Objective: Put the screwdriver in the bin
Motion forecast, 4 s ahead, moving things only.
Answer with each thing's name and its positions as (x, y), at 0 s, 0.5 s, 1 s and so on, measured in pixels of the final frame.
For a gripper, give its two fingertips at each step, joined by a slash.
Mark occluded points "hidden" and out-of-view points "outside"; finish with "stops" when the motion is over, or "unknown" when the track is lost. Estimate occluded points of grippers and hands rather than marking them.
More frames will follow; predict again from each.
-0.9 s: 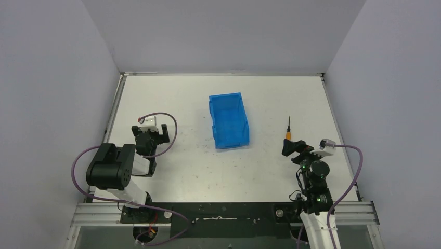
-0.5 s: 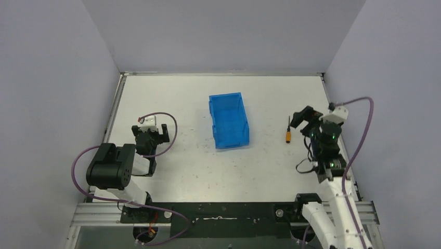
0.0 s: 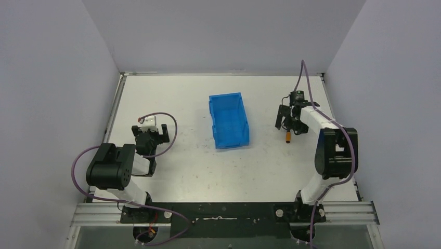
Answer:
orange-handled screwdriver: (289, 130) (290, 126) hidden (231, 124) (229, 126) (230, 127) stops
right gripper: (278, 128)/(298, 133) (287, 131)/(293, 132) (256, 101)/(261, 103) (235, 120)/(240, 119) (228, 133)/(233, 132) (235, 132)/(255, 131) (257, 129)/(286, 129) (272, 133)/(305, 137) (279, 142)/(311, 149)

